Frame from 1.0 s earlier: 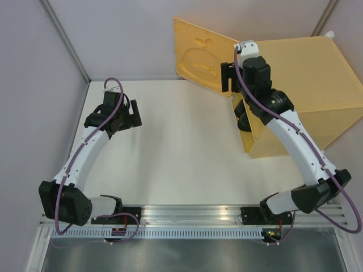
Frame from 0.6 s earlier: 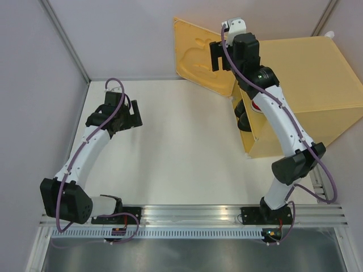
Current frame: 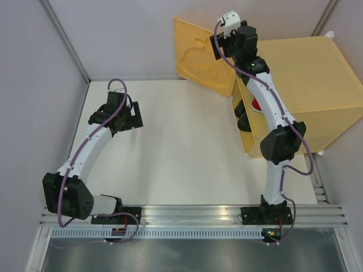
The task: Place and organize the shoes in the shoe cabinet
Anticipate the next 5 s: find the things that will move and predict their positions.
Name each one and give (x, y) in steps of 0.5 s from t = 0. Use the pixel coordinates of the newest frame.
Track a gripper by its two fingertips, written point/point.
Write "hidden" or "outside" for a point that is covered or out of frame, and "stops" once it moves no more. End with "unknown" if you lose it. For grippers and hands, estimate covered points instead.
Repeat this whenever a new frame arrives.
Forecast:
yellow cabinet door: (206, 58) (206, 58) (204, 60) (200, 76) (209, 91) (232, 104) (243, 103) (241, 104) (243, 103) (246, 102) (246, 103)
robot's left gripper: (120, 127)/(140, 124) (120, 128)/(139, 125) (120, 129)/(139, 125) (121, 128)/(140, 125) (126, 127)/(143, 124) (131, 125)/(149, 123) (108, 124)/(129, 120) (84, 141)/(107, 136) (81, 147)/(103, 141) (80, 150)/(102, 143) (75, 152)/(98, 145)
robot's right gripper: (216, 46)/(236, 36) (215, 43)/(233, 33) (212, 49)/(228, 36) (215, 64)/(230, 49) (225, 82)/(243, 65) (240, 90)/(263, 78) (270, 99)/(297, 98) (293, 128)/(320, 131) (279, 137)/(304, 136) (280, 136)/(305, 138) (294, 141)/(320, 146)

